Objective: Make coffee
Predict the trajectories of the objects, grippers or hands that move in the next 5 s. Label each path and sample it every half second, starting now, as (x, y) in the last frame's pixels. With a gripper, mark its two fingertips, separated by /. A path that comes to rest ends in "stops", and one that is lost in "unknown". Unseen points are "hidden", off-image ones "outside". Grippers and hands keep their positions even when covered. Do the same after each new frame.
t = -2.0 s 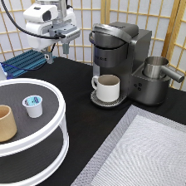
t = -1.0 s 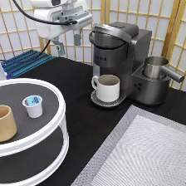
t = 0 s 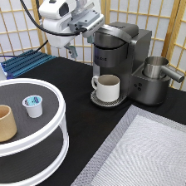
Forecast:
coffee machine lid with silver handle: (112, 36) (113, 34) (113, 30) (114, 26) (115, 22) (116, 20) stops

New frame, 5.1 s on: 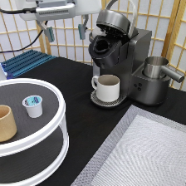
white coffee pod with teal top: (33, 106) (33, 106) (33, 106) (33, 106) (33, 106) (33, 106) (33, 106) (33, 106) (33, 106) (42, 92) (51, 78)
gripper: outside outside outside outside outside/(15, 4) (21, 7)/(20, 14) (23, 13)/(23, 20) (24, 16)/(23, 22) (23, 17)/(22, 21) (23, 15)/(23, 16) (36, 4)/(36, 4)

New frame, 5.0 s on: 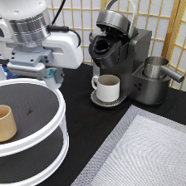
white coffee pod with teal top: (51, 78) (62, 64) (70, 48) (84, 30) (96, 25) (98, 31) (98, 38) (99, 42) (101, 44) stops
gripper: (36, 4)/(36, 4) outside outside outside outside outside outside outside (109, 0)/(109, 1) (111, 3)/(111, 4) (113, 3)/(113, 4)

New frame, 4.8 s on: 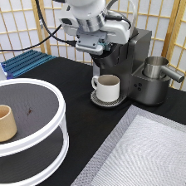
white coffee pod with teal top: (101, 44) (101, 44) (101, 44) (101, 44) (101, 44) (101, 44) (101, 44) (101, 44) (102, 44) (107, 44) hidden
coffee machine lid with silver handle: (116, 19) (116, 19) (116, 19) (116, 19) (116, 19) (116, 19) (116, 19) (116, 19) (116, 20) (114, 26) (113, 30)
gripper: (112, 3)/(112, 4) (112, 1)/(114, 6) outside/(103, 3) outside outside outside outside outside outside outside outside

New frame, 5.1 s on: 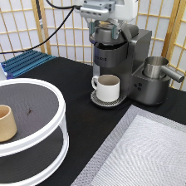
coffee machine lid with silver handle: (113, 31) (113, 31) (113, 31) (113, 31) (113, 31) (112, 32) (112, 32) (112, 32) (112, 33) (112, 36) (112, 39)
gripper: outside outside outside outside outside outside outside outside outside outside outside/(108, 6)

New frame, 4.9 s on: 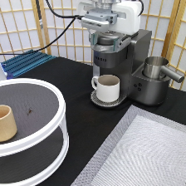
gripper: outside/(111, 6) outside outside outside outside outside outside outside outside outside outside

